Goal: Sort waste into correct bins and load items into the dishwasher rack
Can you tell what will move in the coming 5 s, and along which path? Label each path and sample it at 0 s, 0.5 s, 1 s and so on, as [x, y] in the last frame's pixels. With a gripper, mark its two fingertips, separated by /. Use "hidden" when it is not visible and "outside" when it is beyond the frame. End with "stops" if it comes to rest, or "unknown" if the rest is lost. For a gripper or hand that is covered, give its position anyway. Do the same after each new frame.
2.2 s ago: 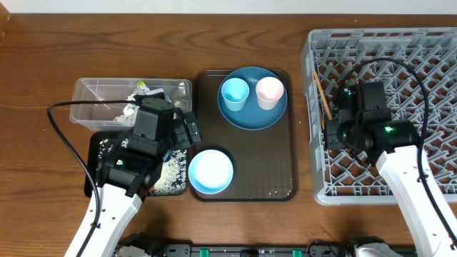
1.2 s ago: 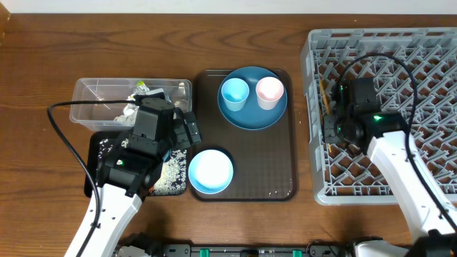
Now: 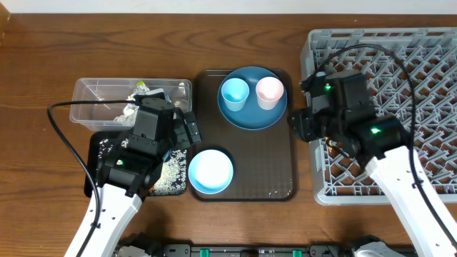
light blue cup: [235, 94] [235, 94] [235, 94] [235, 94] [235, 94] [235, 94] [230, 93] [224, 91] [218, 89] [253, 114] [266, 126]
left gripper: [187, 140]/[184, 127] [187, 140]/[184, 127] [199, 125]/[196, 112] [225, 108]/[223, 94] [231, 103]/[230, 91] [229, 99]/[229, 94] [223, 99]/[224, 95] [216, 99]/[217, 95] [209, 99]/[210, 96] [233, 111]/[233, 109] [247, 119]/[248, 116]
right gripper: [296, 130]/[293, 116] [300, 138]/[298, 124] [310, 141]/[309, 127] [313, 141]/[312, 128] [313, 143]/[312, 129] [313, 143]/[312, 129] [308, 144]/[307, 130] [302, 146]/[301, 130] [296, 147]/[295, 131] [291, 148]/[301, 123] [288, 156]/[294, 124]

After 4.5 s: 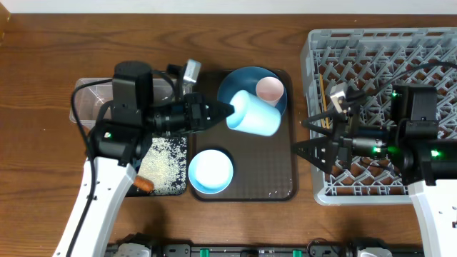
light blue cup: [253, 114] [266, 126] [264, 125] [261, 124] [263, 126] [270, 132] [275, 137] [274, 136] [272, 137] [274, 142] [275, 141]
left gripper: [233, 111]/[233, 109] [247, 119]/[248, 116] [247, 123]/[247, 120] [246, 126]/[247, 123] [248, 130]/[249, 127] [256, 135]/[256, 132] [260, 139]/[261, 136] [259, 139]/[260, 136] [260, 137]/[261, 134] [264, 137]/[265, 133] [264, 135]/[265, 131]
right gripper: [291, 148]/[301, 123] [288, 156]/[294, 124] [285, 148]/[291, 121] [283, 140]/[289, 118] [283, 138]/[286, 116] [287, 146]/[285, 116] [289, 152]/[283, 117] [284, 153]/[284, 118] [280, 152]/[283, 119] [280, 153]/[278, 120] [281, 152]/[279, 119]

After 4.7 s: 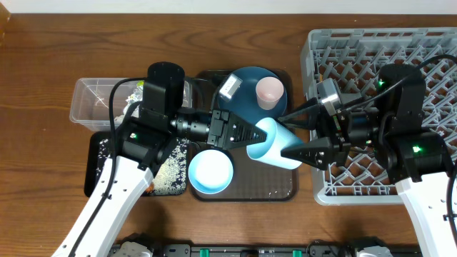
light blue cup: [275, 144] [276, 140] [276, 135] [278, 129] [280, 124] [285, 117] [311, 110] [345, 107] [356, 108] [358, 109] [366, 110]
left gripper: [266, 138]/[266, 133] [264, 133]/[264, 129] [261, 129]/[262, 125] [263, 123]/[264, 119] [264, 117]/[265, 113] [262, 112]/[262, 108] [231, 125]/[231, 121] [202, 142]/[202, 138] [192, 144]/[191, 140] [188, 143]/[187, 138] [188, 142]/[187, 138]
right gripper: [281, 153]/[277, 120] [281, 152]/[280, 118] [282, 151]/[282, 116] [284, 144]/[286, 112] [286, 138]/[291, 108] [288, 128]/[297, 103] [308, 117]/[318, 99] [337, 112]/[347, 96] [346, 112]/[356, 96] [348, 113]/[357, 96] [356, 113]/[365, 97]

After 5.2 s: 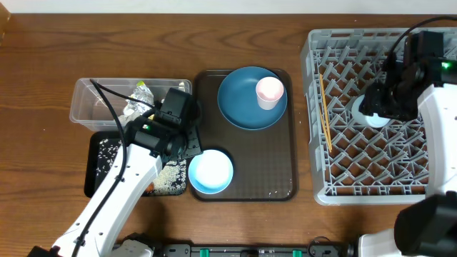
light blue cup: [371, 111] [362, 116] [356, 119] stops
left gripper: [188, 142]/[187, 138] [187, 141]/[186, 137] [187, 141]/[186, 137] [187, 141]/[186, 137] [187, 141]/[186, 137] [187, 141]/[186, 137] [192, 139]/[191, 133] [226, 123]/[225, 112] [260, 108]/[262, 94] [266, 104]/[269, 90] [261, 99]/[264, 94]
right gripper: [361, 113]/[371, 98] [353, 116]/[367, 104] [351, 114]/[365, 94] [360, 101]/[370, 82] [351, 100]/[360, 81] [328, 102]/[335, 82] [284, 106]/[291, 85] [293, 104]/[300, 83] stops

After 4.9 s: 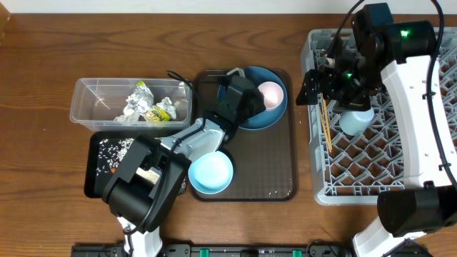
pink cup: [270, 96] [272, 78] [255, 81] [240, 89] [247, 96] [248, 98] [252, 101] [266, 113] stops
left gripper: [262, 103]/[264, 98] [259, 86]/[262, 81] [243, 87]/[245, 82] [228, 92]/[229, 88] [235, 99]/[236, 95] [236, 100]/[237, 96] [240, 103]/[241, 99] [253, 114]/[254, 110] [252, 112]/[253, 108] stops
right gripper: [296, 104]/[303, 82] [296, 104]/[303, 82] [298, 104]/[306, 83] [301, 103]/[308, 83] [302, 97]/[311, 82] [295, 98]/[305, 85] [287, 115]/[298, 96] [269, 129]/[287, 102] [266, 130]/[287, 101] stops

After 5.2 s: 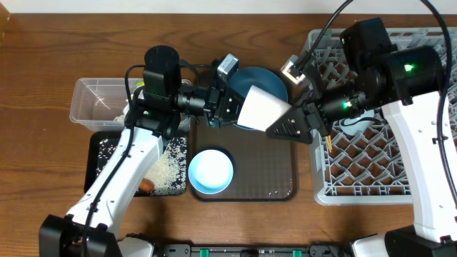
pink cup: [264, 111] [262, 106] [260, 105] [260, 105] [260, 105] [264, 102] [278, 101] [316, 101] [340, 121] [348, 153] [362, 159]
left gripper: [251, 111]/[252, 108] [250, 109]/[250, 105] [249, 109]/[250, 105] [249, 110]/[251, 104] [249, 110]/[251, 105] [249, 104]/[250, 99] [239, 90]/[240, 85] [229, 106]/[229, 102] [226, 114]/[225, 110] [229, 111]/[229, 107] [230, 111]/[229, 106]
right gripper: [266, 133]/[289, 103] [263, 131]/[286, 100] [262, 128]/[284, 99] [262, 128]/[284, 99] [262, 128]/[285, 99] [266, 125]/[288, 97] [278, 123]/[300, 96] [311, 120]/[328, 94] [332, 136]/[344, 112] [339, 165]/[348, 142] [351, 168]/[361, 146]

